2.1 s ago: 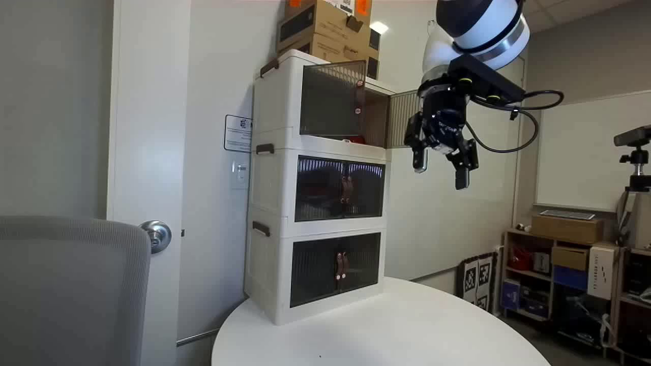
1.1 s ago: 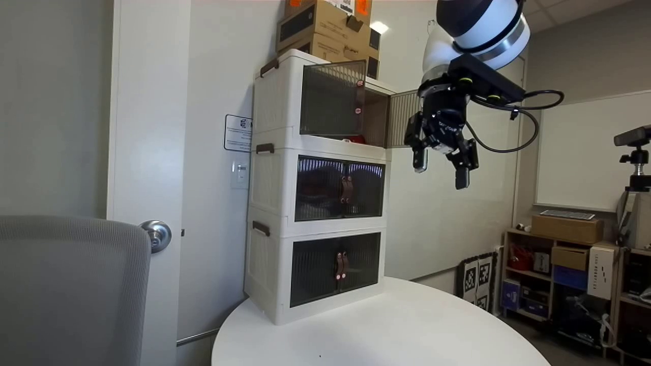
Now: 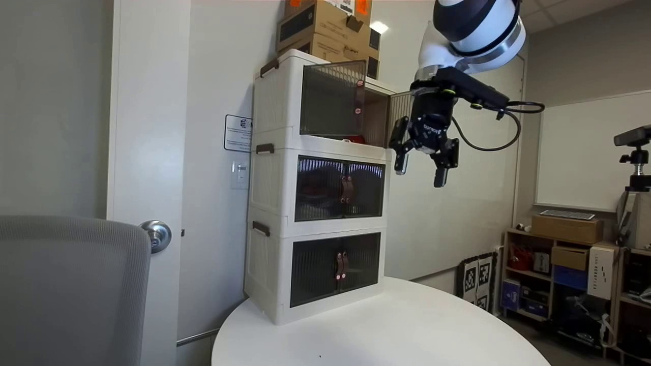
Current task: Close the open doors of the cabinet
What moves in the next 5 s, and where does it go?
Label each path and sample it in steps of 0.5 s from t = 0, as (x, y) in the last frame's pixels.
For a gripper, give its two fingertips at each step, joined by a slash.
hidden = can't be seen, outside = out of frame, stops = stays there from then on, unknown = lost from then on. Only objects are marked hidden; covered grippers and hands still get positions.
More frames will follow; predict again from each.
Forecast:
gripper: (438, 188)/(403, 177) (391, 159)/(360, 149) (366, 123)/(340, 111) (364, 100)/(354, 97) (357, 96)/(356, 96) (351, 99)/(350, 99) (347, 102)/(347, 102) (343, 96)/(333, 94) (321, 78)/(320, 78) (321, 79)/(321, 79) (356, 89)/(345, 82)

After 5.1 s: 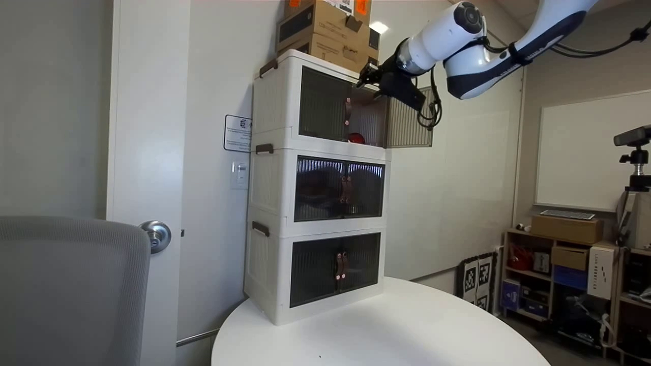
gripper: (371, 96)/(357, 88) (405, 124)/(381, 119) (385, 145)/(361, 137) (402, 156)/(374, 151) (451, 125)/(424, 129) (484, 56)/(454, 60) (489, 46)/(459, 49) (495, 69)/(467, 71) (500, 90)/(479, 90) (460, 98)/(455, 97) (430, 97)/(430, 97)

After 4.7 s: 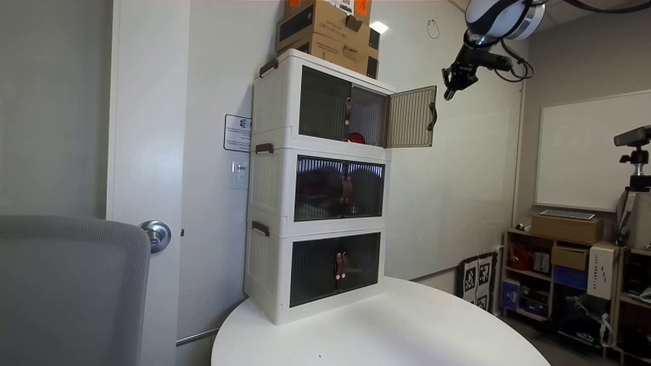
tinted cabinet door with brown handle: (411, 118) (401, 116) (390, 114) (382, 115) (373, 116) stops
gripper: (447, 99)/(447, 99) (421, 95)/(421, 95) (395, 88)/(395, 88) (382, 99)/(382, 99) (375, 110)/(374, 110) (368, 110)/(368, 109) (356, 113)/(356, 112) (355, 115)/(353, 114) (398, 126)/(388, 121) (441, 111)/(425, 107) (460, 87)/(443, 80)

